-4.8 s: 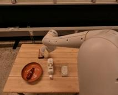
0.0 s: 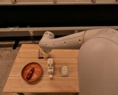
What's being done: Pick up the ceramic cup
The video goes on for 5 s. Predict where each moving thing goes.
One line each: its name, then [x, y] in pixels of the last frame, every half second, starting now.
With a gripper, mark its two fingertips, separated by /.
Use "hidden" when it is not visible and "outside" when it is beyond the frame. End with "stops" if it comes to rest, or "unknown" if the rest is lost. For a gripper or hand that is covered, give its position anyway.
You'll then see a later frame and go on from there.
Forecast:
robot's right gripper: [44, 56]/[51, 46] [44, 56]/[51, 46] [41, 57]/[46, 47] [39, 59]/[44, 48] [38, 60]/[43, 50] [38, 61]/[42, 51] [39, 61]/[43, 51] [40, 58]/[43, 52] [40, 57]/[43, 52] [41, 55]/[42, 52] [42, 52]/[42, 51]

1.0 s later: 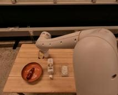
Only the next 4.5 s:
robot's right gripper: [41, 57]/[46, 47] [39, 59]/[44, 48] [38, 60]/[43, 50] [38, 61]/[42, 51] [39, 61]/[43, 51] [40, 58]/[43, 52] [40, 57]/[43, 52] [41, 55]/[42, 52] [42, 52]/[42, 51] [42, 51]/[42, 50]

